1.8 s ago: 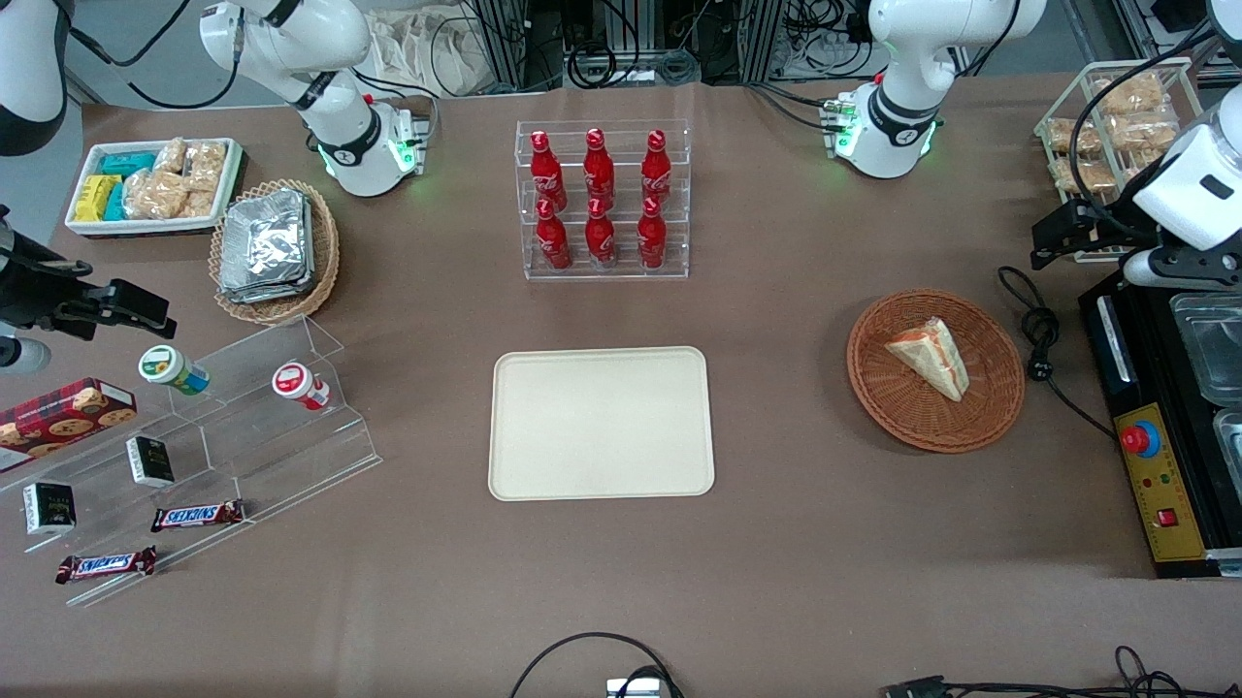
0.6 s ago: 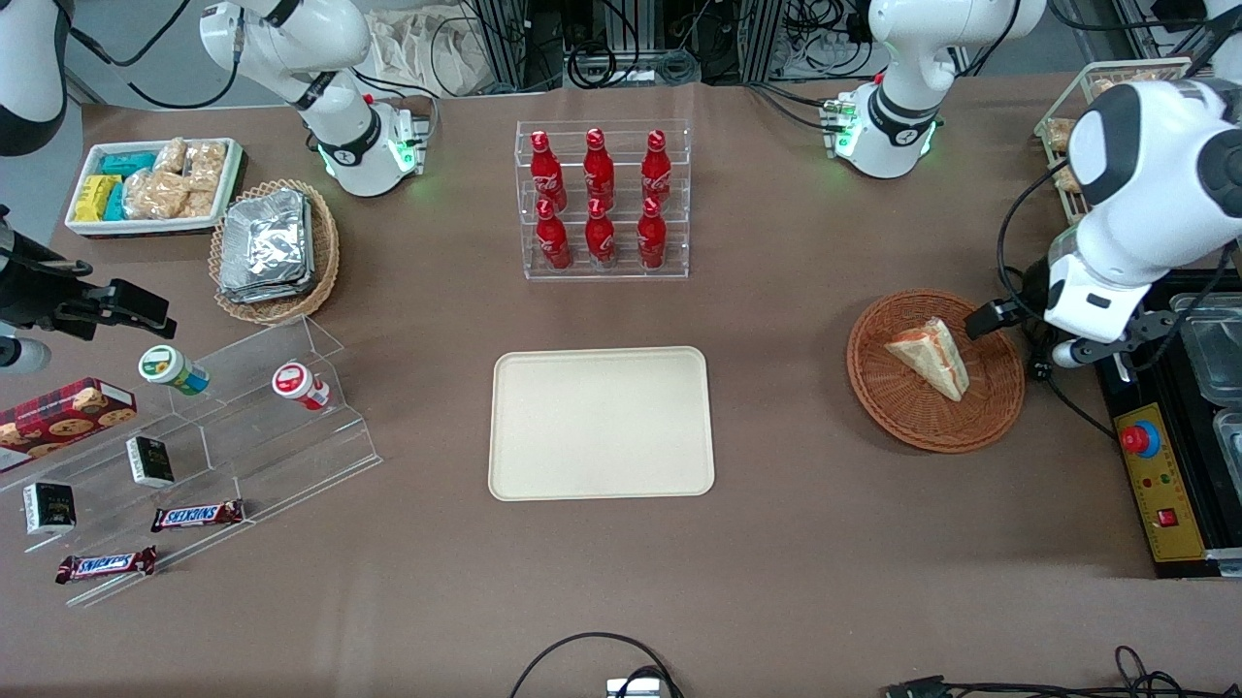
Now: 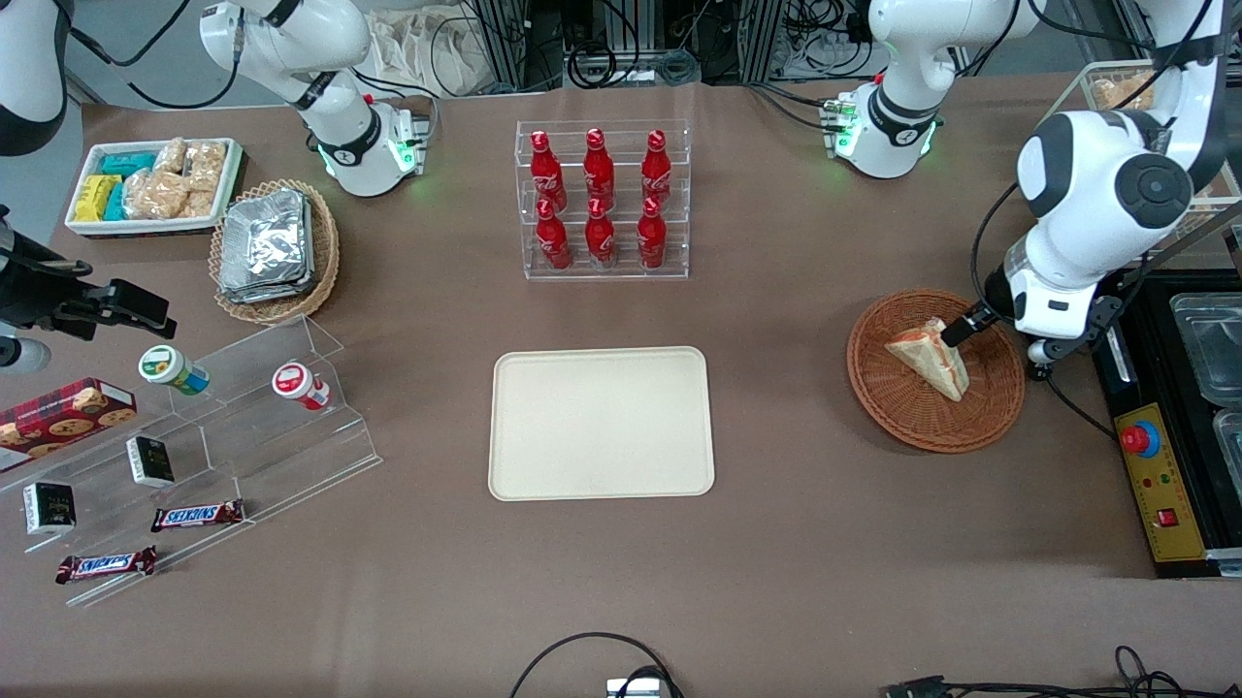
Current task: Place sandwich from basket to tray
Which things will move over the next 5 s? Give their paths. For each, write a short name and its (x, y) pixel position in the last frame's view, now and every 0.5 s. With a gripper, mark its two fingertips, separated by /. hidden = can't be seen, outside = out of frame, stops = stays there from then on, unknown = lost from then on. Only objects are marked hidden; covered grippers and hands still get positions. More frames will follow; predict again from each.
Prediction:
triangular wrapped sandwich: (931, 357) (931, 357) (931, 357) (931, 357) (931, 357) (937, 360) (930, 365) (899, 368) (827, 382) (758, 399) (711, 412)
gripper: (949, 341)/(992, 310) (932, 347)/(967, 314) (919, 355)/(951, 322) (907, 359)/(938, 328) (911, 352)/(925, 339) (919, 344)/(936, 334) (923, 337)/(945, 333) (883, 333)/(908, 334) (818, 341)/(845, 346) (749, 358)/(775, 363) (703, 372)/(729, 376)

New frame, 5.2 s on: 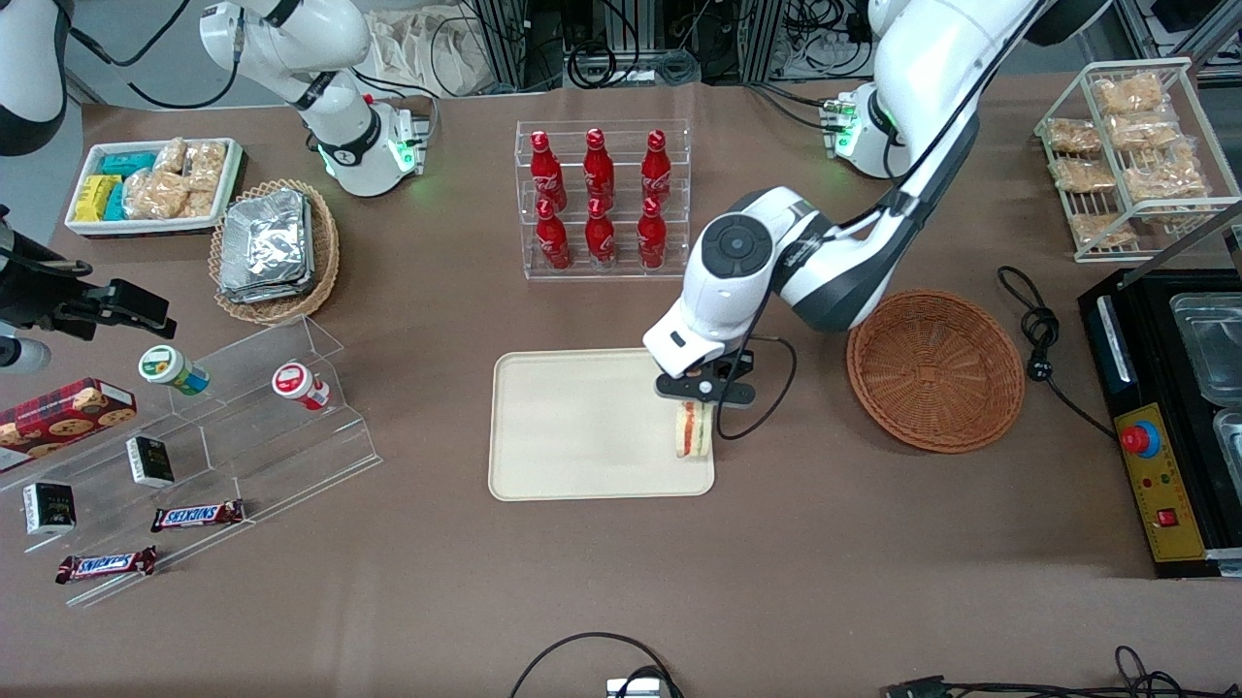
triangular wrapped sandwich: (691, 419) (675, 418) (664, 417) stops
gripper: (683, 380)/(708, 383) (669, 390)/(693, 393) (654, 388)/(676, 391) (654, 390)/(680, 393) (642, 388)/(688, 393) (645, 408)/(699, 407) (692, 429)/(751, 417) (787, 452)/(850, 425) (889, 448)/(956, 418) (958, 422)/(1034, 400) (1030, 388)/(1112, 369)

